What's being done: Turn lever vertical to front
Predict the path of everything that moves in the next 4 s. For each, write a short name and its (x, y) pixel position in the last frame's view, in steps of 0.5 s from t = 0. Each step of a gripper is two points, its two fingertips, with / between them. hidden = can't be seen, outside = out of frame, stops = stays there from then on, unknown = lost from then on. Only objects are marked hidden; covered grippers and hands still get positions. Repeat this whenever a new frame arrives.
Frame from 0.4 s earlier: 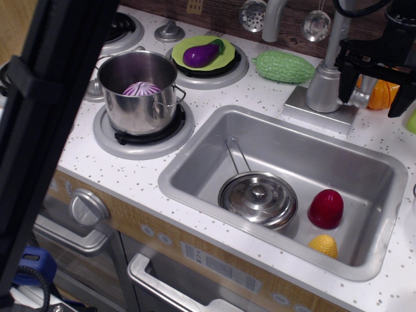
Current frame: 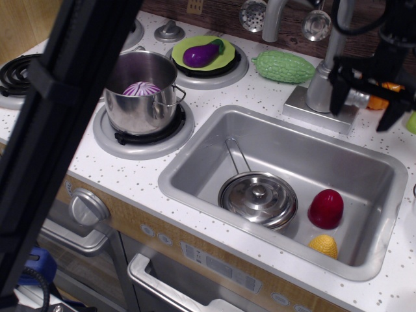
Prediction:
silver faucet lever: (367, 83) (367, 83) (367, 83) (367, 83) (367, 83) (367, 83) (367, 84) (362, 94) (354, 114)
black robot gripper: (335, 114)/(380, 131) (343, 93)/(389, 110) (351, 72)/(397, 90) (361, 56)/(406, 74) (371, 56)/(403, 70) (370, 59)/(385, 66) (366, 68)/(382, 72) (364, 95)/(379, 97) (366, 142)/(376, 144)

